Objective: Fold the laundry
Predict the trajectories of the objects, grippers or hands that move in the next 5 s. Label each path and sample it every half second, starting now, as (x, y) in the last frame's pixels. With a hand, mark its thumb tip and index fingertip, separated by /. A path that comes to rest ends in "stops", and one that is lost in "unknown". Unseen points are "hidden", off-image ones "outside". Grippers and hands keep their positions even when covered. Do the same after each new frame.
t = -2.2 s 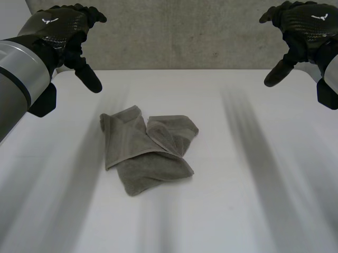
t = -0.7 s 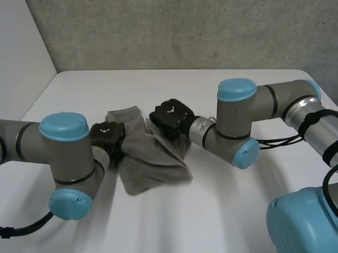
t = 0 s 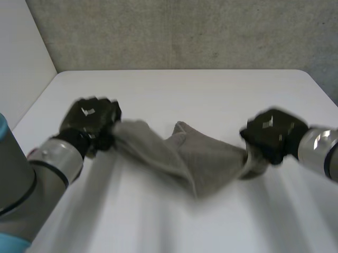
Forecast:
gray towel: (181, 155) (188, 147) (202, 111) (219, 138) (229, 149) (232, 156) (232, 157) (225, 165) (205, 175) (154, 154) (108, 124)
left robot hand: (109, 143)/(116, 126) (101, 119)/(110, 105) (85, 90)/(94, 68) (117, 167)/(136, 118) (145, 162)/(160, 114) (158, 176)/(174, 126) (173, 182)/(184, 141) (150, 160)/(155, 139) (123, 130)/(128, 116) (118, 96)/(125, 80) (97, 72)/(106, 53)
right robot hand: (260, 157)/(247, 143) (268, 121)/(256, 109) (271, 114)/(258, 98) (257, 158)/(241, 142) (259, 125)/(242, 104) (259, 114)/(243, 92) (262, 112)/(247, 91) (262, 124)/(247, 103) (258, 117)/(237, 93) (252, 117)/(231, 81) (229, 128)/(208, 83)

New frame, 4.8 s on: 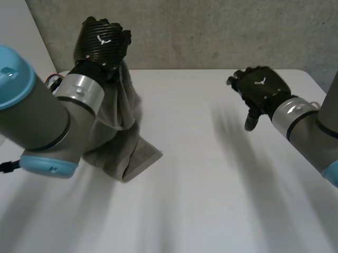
gray towel: (113, 129) (101, 116) (100, 117) (99, 119) (98, 120) (104, 125) (139, 145) (174, 165) (169, 163) (160, 131) (160, 91)
left robot hand: (116, 74)/(124, 57) (69, 69)/(78, 47) (67, 70)/(76, 49) (64, 68)/(73, 47) (61, 67)/(71, 46) (63, 75)/(73, 55) (88, 119)/(96, 102) (113, 162)/(118, 150) (101, 154)/(106, 141) (93, 106)/(98, 91) (107, 98)/(109, 82)
right robot hand: (249, 128)/(229, 82) (200, 128)/(176, 85) (193, 148)/(176, 115) (180, 141)/(166, 116) (167, 135)/(155, 117) (162, 133)/(153, 120) (193, 150)/(179, 128) (224, 168)/(205, 137) (212, 163)/(196, 139) (213, 98)/(201, 83) (225, 98)/(213, 86)

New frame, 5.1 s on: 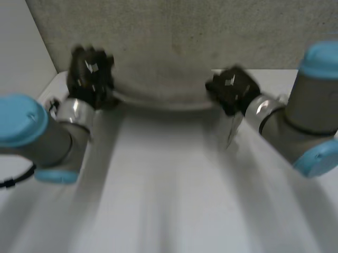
gray towel: (161, 87) (170, 128) (171, 128) (170, 128) (174, 128) (175, 130) (173, 134) (172, 135) (172, 137) (172, 138) (173, 132)
left robot hand: (109, 103)/(111, 89) (114, 142)/(119, 132) (107, 140)/(113, 130) (98, 135)/(104, 125) (96, 149)/(109, 110) (81, 148)/(90, 120) (70, 149)/(75, 138) (75, 157)/(82, 145) (80, 166)/(91, 152) (86, 175)/(99, 159) (60, 151)/(71, 138)
right robot hand: (226, 110)/(213, 98) (238, 149)/(228, 133) (244, 157)/(237, 142) (248, 163)/(243, 153) (265, 148)/(256, 134) (277, 148)/(270, 135) (280, 148)/(273, 136) (278, 150)/(271, 138) (278, 151)/(271, 138) (277, 152)/(270, 139) (289, 135)/(280, 123)

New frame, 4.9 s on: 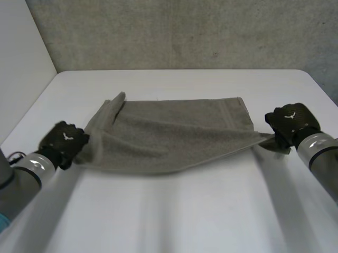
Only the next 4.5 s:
gray towel: (170, 135) (185, 118) (189, 148) (186, 144) (185, 143) (185, 143) (193, 144) (191, 148) (187, 149) (186, 149)
left robot hand: (69, 164)/(80, 151) (22, 98)/(34, 86) (72, 129)/(78, 119) (82, 126)/(84, 95) (85, 128)/(85, 85) (83, 133)/(82, 83) (84, 136)/(83, 84) (84, 138)/(84, 86) (86, 139)/(86, 88) (89, 140)/(90, 89)
right robot hand: (281, 146)/(274, 134) (318, 93)/(305, 78) (288, 128)/(275, 116) (283, 122)/(265, 98) (283, 137)/(266, 108) (286, 164)/(275, 139) (264, 150)/(255, 136) (161, 134)/(151, 120) (151, 161)/(130, 132) (244, 178)/(230, 142)

